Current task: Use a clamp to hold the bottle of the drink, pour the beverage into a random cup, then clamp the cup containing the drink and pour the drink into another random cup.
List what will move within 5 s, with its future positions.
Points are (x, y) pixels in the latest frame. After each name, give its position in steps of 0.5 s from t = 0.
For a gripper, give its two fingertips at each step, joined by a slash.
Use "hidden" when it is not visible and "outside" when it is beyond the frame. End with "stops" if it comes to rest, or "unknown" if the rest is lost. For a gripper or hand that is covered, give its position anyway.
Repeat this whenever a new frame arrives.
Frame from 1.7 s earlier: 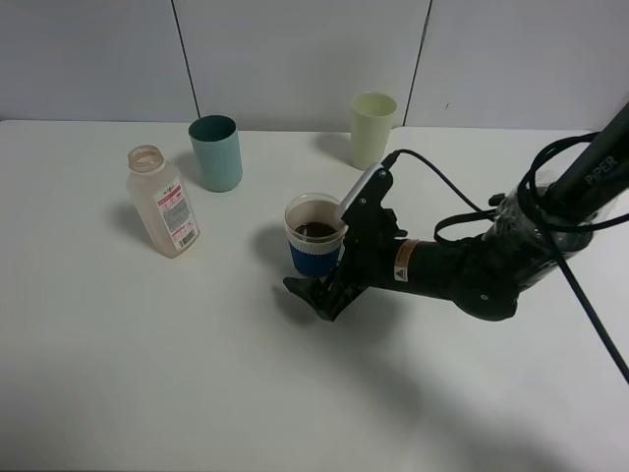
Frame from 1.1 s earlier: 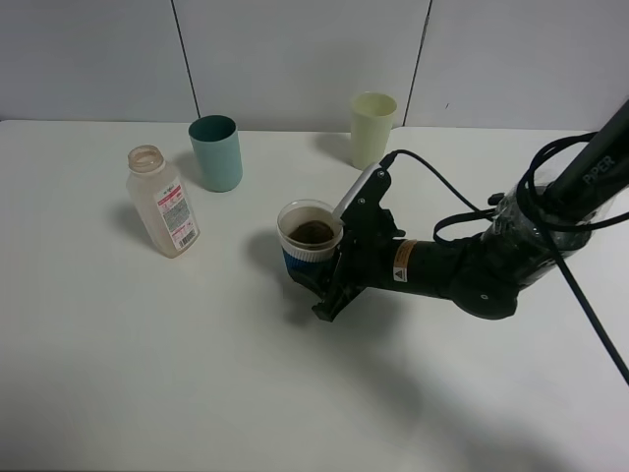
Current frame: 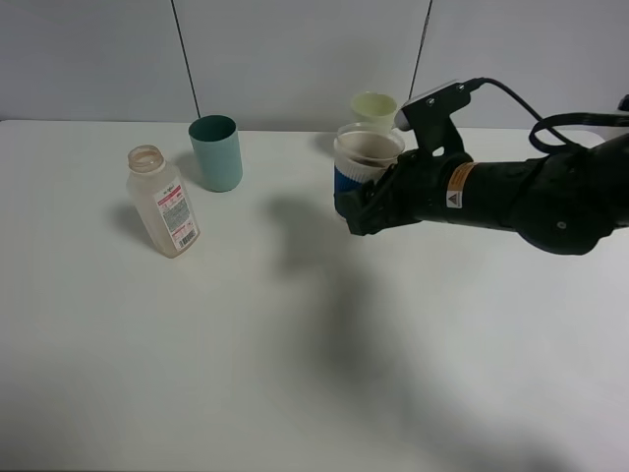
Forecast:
cup with blue sleeve: (366, 173) (437, 135) (508, 96) (474, 83) (439, 70) (428, 72) (429, 69) (430, 64) (433, 58) (436, 52) (437, 49)
black robot gripper: (336, 201)/(356, 175) (401, 158)/(422, 135) (465, 115)/(488, 95) (430, 104)/(453, 85) (394, 93)/(418, 75) (382, 107)/(408, 85) (387, 110)/(412, 86) (392, 112)/(415, 86) (400, 113)/(421, 84) (412, 114)/(429, 83) (418, 112)/(432, 82)

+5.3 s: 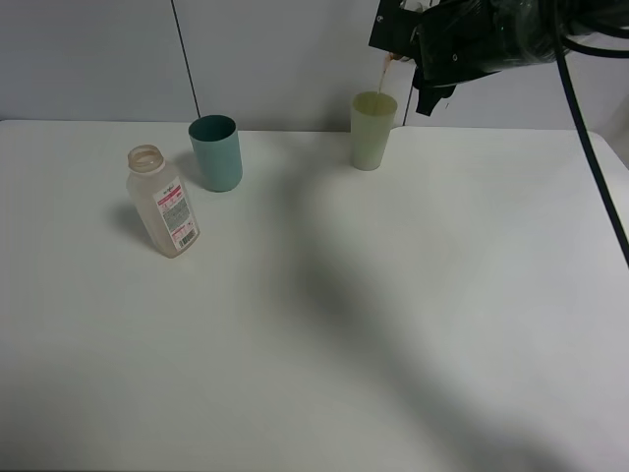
cup with blue sleeve: (437, 47) (438, 44) (440, 41) (443, 39) (445, 38) (438, 41) (405, 22) (343, 38) (277, 81) (291, 132) (290, 174)
black robot gripper: (421, 111)/(433, 81) (427, 107)/(437, 78) (435, 104)/(442, 77) (451, 101)/(452, 74) (460, 99)/(457, 72) (405, 101)/(425, 72) (358, 63)/(385, 42) (303, 71)/(331, 52) (256, 112)/(280, 91) (271, 164)/(293, 140) (271, 200)/(292, 174)

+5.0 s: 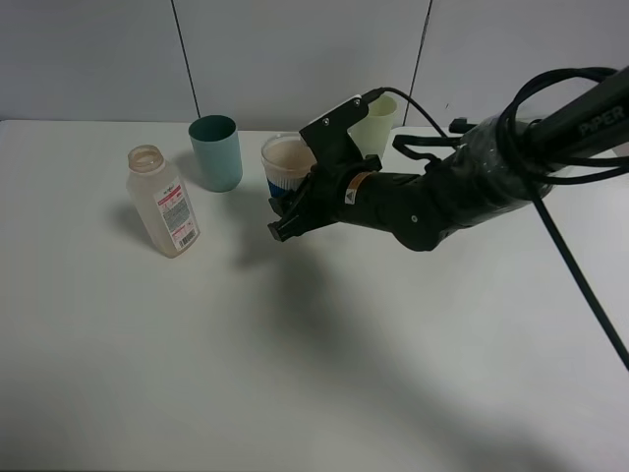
cup with blue sleeve: (290, 177) (289, 192) (289, 200) stops
black robot gripper: (270, 203)/(292, 177) (268, 216)/(291, 191) (267, 222)/(292, 194) (263, 218)/(295, 186) (259, 215)/(298, 177) (283, 173)/(323, 136) (356, 62)/(386, 37) outside outside outside outside

